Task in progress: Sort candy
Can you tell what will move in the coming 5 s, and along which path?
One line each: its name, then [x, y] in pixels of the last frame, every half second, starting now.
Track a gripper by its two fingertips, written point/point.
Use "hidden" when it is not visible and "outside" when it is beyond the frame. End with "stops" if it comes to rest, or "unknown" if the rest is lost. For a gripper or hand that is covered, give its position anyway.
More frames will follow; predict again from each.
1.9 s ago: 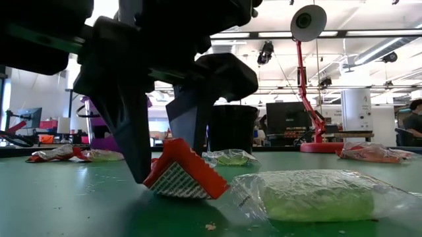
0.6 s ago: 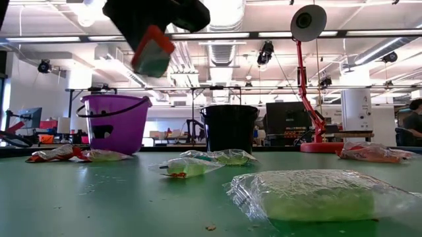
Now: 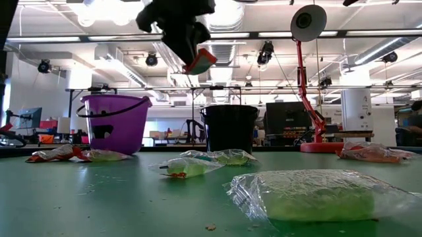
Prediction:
red and silver wrapped candy: [55, 154] [55, 154] [55, 154] [55, 154] [55, 154] [55, 154] [55, 154] [55, 154] [55, 154] [55, 154] [55, 143]
robot's left gripper: [194, 67]/[194, 67] [206, 73]/[206, 73] [217, 83]/[218, 83] [213, 91]/[213, 91] [175, 73]/[174, 70] [141, 49]/[138, 45] [98, 83]/[99, 78] [69, 118]/[72, 115] [54, 139]/[58, 137] [50, 153]/[54, 151] [45, 152]/[45, 152]
robot's right gripper: outside/[343, 5] outside/[332, 4] [314, 6]/[322, 11] [312, 14]/[320, 17] [301, 15]/[308, 19] [266, 11]/[272, 16] [252, 30]/[261, 35] [248, 27]/[257, 31] [247, 29]/[256, 33] [245, 27]/[254, 32] [244, 25]/[252, 31]

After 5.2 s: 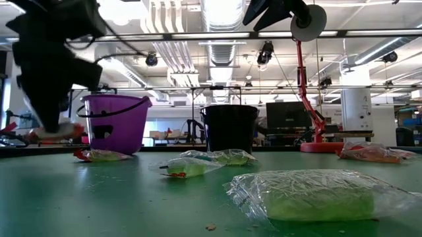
red and silver wrapped candy: [55, 133] [119, 82] [156, 84] [193, 85] [216, 86] hidden hidden hidden hidden hidden hidden
robot's left gripper: [52, 133]/[52, 132] [118, 82]/[118, 82] [168, 82]/[168, 82] [210, 78]/[210, 78] [210, 94]/[211, 93] [196, 86]/[197, 83] [166, 44]/[165, 39] [146, 20]/[142, 13] [138, 19]/[133, 12] stops
robot's right gripper: [244, 26]/[252, 31] [244, 26]/[253, 31] [244, 26]/[252, 31] [245, 26]/[252, 31] [245, 26]/[252, 30] [250, 28]/[258, 33] [297, 57]/[307, 59] [330, 95]/[339, 94] [361, 126]/[369, 123] [364, 140]/[374, 137] [372, 156]/[380, 151]

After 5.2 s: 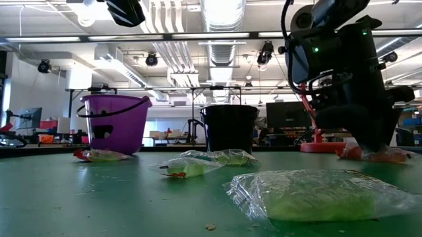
red candy in clear wrapper: [366, 153] [362, 146] [298, 104] [257, 55] [216, 6] [214, 8] [212, 11] [210, 13] [210, 15] [208, 19] [188, 40]
robot's left gripper: [135, 21]/[130, 14] [132, 22]/[128, 15] [134, 22]/[129, 15] [155, 15]/[151, 8] [193, 16]/[190, 10] [200, 13]/[198, 7] [208, 7]/[206, 0] [207, 7]/[207, 6] [207, 11]/[207, 10] [207, 12]/[207, 12] [191, 36]/[191, 36]
robot's right gripper: [379, 161]/[386, 156] [378, 149]/[378, 149] [300, 106]/[301, 106] [225, 27]/[225, 27] [215, 12]/[215, 12] [207, 14]/[208, 14] [209, 18]/[209, 19] [208, 18]/[209, 18] [208, 23]/[209, 23] [204, 19]/[207, 25] [204, 12]/[211, 26]

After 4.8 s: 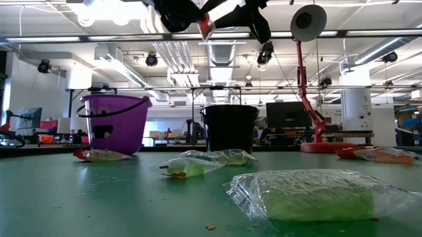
red candy in clear wrapper: [206, 26] [162, 62] [133, 78] [125, 87] hidden hidden hidden hidden hidden hidden hidden
robot's left gripper: [203, 18]/[203, 18] [165, 56]/[165, 56] [137, 71]/[137, 71] [126, 83]/[126, 83] [124, 86]/[124, 86] [138, 62]/[138, 58] [125, 51]/[122, 44] [89, 68]/[85, 61] [90, 57]/[85, 49] [88, 60]/[84, 53] [89, 60]/[84, 53]
robot's right gripper: [202, 13]/[208, 26] [207, 13]/[214, 26] [220, 41]/[227, 50] [221, 45]/[228, 53] [222, 46]/[228, 53] [223, 52]/[228, 59] [204, 73]/[211, 81] [176, 70]/[185, 79] [185, 125]/[190, 127] [197, 138]/[196, 139] [205, 159]/[206, 157]

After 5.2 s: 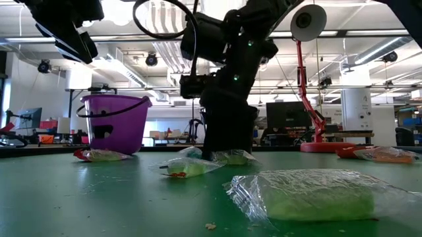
teal candy in clear wrapper: [198, 155] [180, 128] [152, 76] [146, 55] [145, 54] [146, 55] [147, 56] [147, 58] [147, 59] [147, 55] [146, 51]
robot's left gripper: [89, 60]/[84, 53] [91, 59]/[87, 52] [106, 57]/[103, 52] [131, 49]/[129, 48] [142, 53]/[140, 51] [146, 48]/[144, 47] [145, 49]/[145, 49] [146, 52]/[146, 52] [146, 53]/[146, 52] [146, 52]/[146, 52] [147, 43]/[147, 43]
robot's right gripper: [206, 163]/[207, 161] [187, 140]/[187, 140] [149, 65]/[149, 66] [149, 55]/[149, 55] [148, 54]/[148, 54] [149, 54]/[149, 54] [148, 53]/[148, 54] [151, 57]/[151, 57] [151, 57]/[151, 57] [149, 55]/[149, 55] [148, 52]/[148, 52]

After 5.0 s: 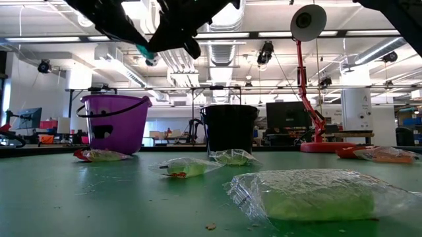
teal candy in clear wrapper: [146, 51] [148, 57] [149, 61] [148, 61] [141, 66] [129, 75] [120, 84] hidden hidden hidden hidden
robot's left gripper: [147, 43]/[147, 43] [148, 50]/[148, 50] [149, 54]/[149, 54] [149, 54]/[149, 54] [144, 57]/[144, 57] [124, 75]/[124, 75] [122, 79]/[122, 79] stops
robot's right gripper: [148, 52]/[148, 52] [149, 54]/[149, 54] [150, 57]/[151, 57] [149, 55]/[157, 64] [147, 52]/[156, 63] [148, 53]/[157, 63] [148, 53]/[157, 63] [148, 54]/[157, 63] [140, 42]/[149, 54] [137, 36]/[148, 49] [160, 57]/[172, 71]

